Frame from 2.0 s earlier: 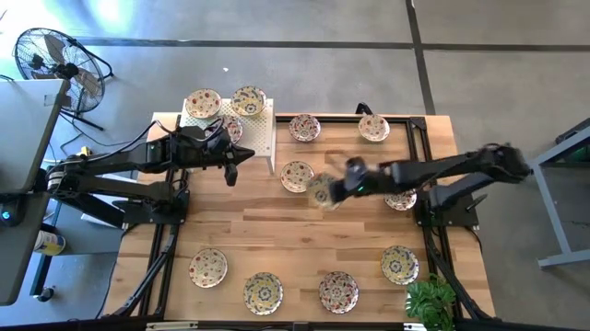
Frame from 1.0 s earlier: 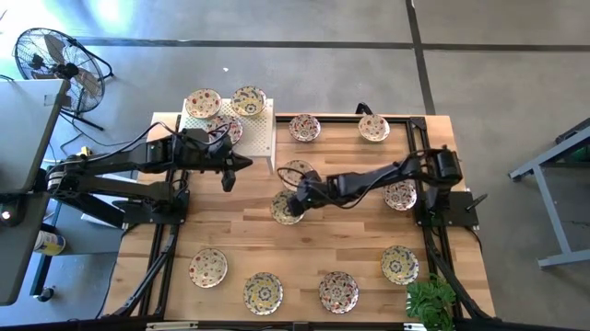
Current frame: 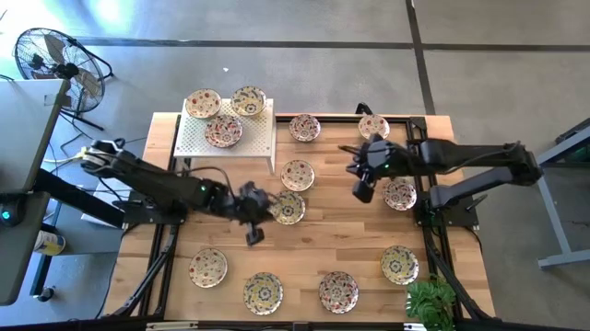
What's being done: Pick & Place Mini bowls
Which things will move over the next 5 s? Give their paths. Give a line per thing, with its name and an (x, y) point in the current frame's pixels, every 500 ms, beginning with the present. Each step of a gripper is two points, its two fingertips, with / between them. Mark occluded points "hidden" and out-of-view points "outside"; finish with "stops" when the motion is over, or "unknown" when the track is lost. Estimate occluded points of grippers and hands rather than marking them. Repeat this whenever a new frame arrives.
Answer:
blue and yellow patterned bowl: (288, 208) (288, 207) (288, 205) (288, 203) (287, 189) (286, 173) (269, 131) hidden hidden (237, 88) (246, 94)
robot's left gripper: (274, 217)/(274, 218) (292, 223)/(292, 232) (287, 220)/(287, 229) (290, 220)/(290, 221) (291, 218)/(291, 218) (287, 187)/(287, 187) (272, 148)/(272, 148) (255, 118)/(255, 118) (243, 104)/(243, 104) (242, 98)/(242, 98) (252, 102)/(252, 102)

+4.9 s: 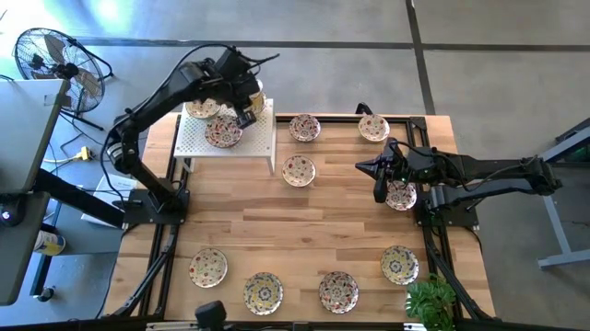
cream floral bowl: (373, 128) (373, 128) (373, 128) (373, 128) (373, 128) (373, 128) (373, 128) (373, 128) (373, 128) (373, 128) (359, 147)
robot's left gripper: (251, 102)/(251, 102) (250, 106)/(250, 106) (252, 106)/(254, 111) (257, 102)/(259, 106) (301, 135)/(301, 135) (308, 166)/(308, 166) (295, 167)/(295, 167) (268, 160)/(268, 160) (256, 162)/(256, 162) (252, 158)/(252, 158) (251, 158)/(251, 158)
robot's right gripper: (356, 166)/(356, 166) (356, 166)/(356, 166) (356, 166)/(356, 166) (356, 166)/(356, 166) (356, 166)/(356, 166) (354, 163)/(354, 163) (361, 140)/(361, 140) (381, 140)/(384, 140) (380, 133)/(387, 136) (381, 136)/(385, 138) (380, 137)/(381, 137)

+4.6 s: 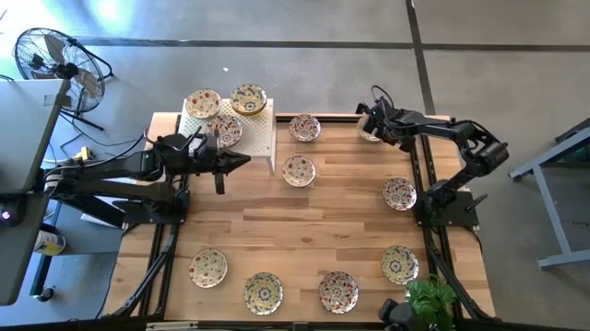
cream floral bowl: (372, 128) (355, 152) (338, 176) (320, 198) (299, 208) (289, 210) stops
robot's left gripper: (251, 158)/(251, 158) (251, 158)/(251, 158) (252, 159)/(252, 159) (258, 164)/(258, 164) (260, 168)/(260, 168) (259, 171)/(259, 171) (262, 173)/(262, 173) (263, 182)/(263, 182) (264, 183)/(264, 183) (271, 182)/(271, 182) (284, 188)/(284, 188)
robot's right gripper: (382, 137)/(384, 138) (379, 139)/(379, 139) (360, 157)/(361, 157) (331, 195)/(331, 195) (308, 202)/(309, 202) (296, 199)/(300, 195) (315, 174)/(315, 173) (338, 162)/(338, 162) (345, 162)/(345, 161) stops

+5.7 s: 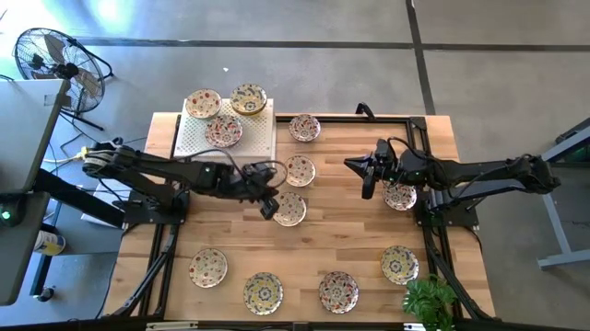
cream floral bowl: (289, 209) (289, 209) (289, 209) (289, 209) (292, 204) (300, 191) (293, 164) (262, 123) (238, 103) (213, 84) (211, 85)
robot's left gripper: (278, 191)/(278, 191) (281, 199)/(288, 205) (273, 193)/(282, 197) (273, 197)/(281, 203) (281, 205)/(282, 207) (291, 203)/(292, 203) (285, 152)/(285, 152) (245, 111)/(246, 111) (210, 86)/(210, 86) (197, 87)/(197, 87) (200, 96)/(200, 95)

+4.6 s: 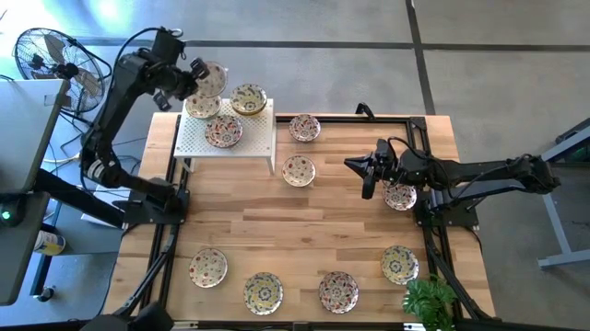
cream floral bowl: (208, 80) (212, 86) (210, 95) (208, 97) (206, 100) stops
robot's left gripper: (196, 91)/(197, 90) (203, 101)/(204, 101) (203, 109)/(203, 109) (195, 114)/(195, 114) (196, 117)/(197, 113) (185, 116)/(190, 106) (199, 105)/(203, 103) (280, 131)/(280, 131) (295, 182)/(295, 182) (288, 174)/(288, 174) (284, 181)/(284, 181)

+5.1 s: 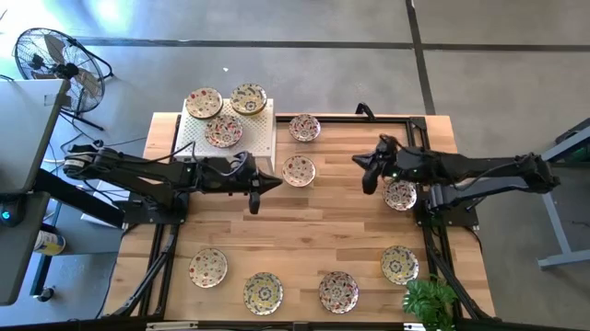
red patterned bowl: (399, 194) (399, 194) (399, 194) (379, 190) (325, 200) (291, 210) (279, 214) (280, 214) (280, 214) (281, 217) (276, 213)
robot's left gripper: (283, 182)/(283, 182) (267, 182)/(267, 182) (265, 191)/(265, 191) (265, 187)/(265, 187) (258, 181)/(258, 181) (256, 187)/(256, 187) (253, 188)/(253, 188) (253, 193)/(253, 194) (258, 201)/(265, 204) (264, 214)/(272, 215) (265, 214)/(265, 214)
robot's right gripper: (353, 158)/(353, 157) (381, 185)/(385, 184) (384, 196)/(392, 195) (375, 199)/(376, 199) (316, 222)/(316, 221) (288, 229)/(287, 228) (294, 224)/(291, 214) (325, 197)/(325, 196) (342, 184)/(342, 184) (343, 189)/(343, 189) (345, 191)/(345, 191)

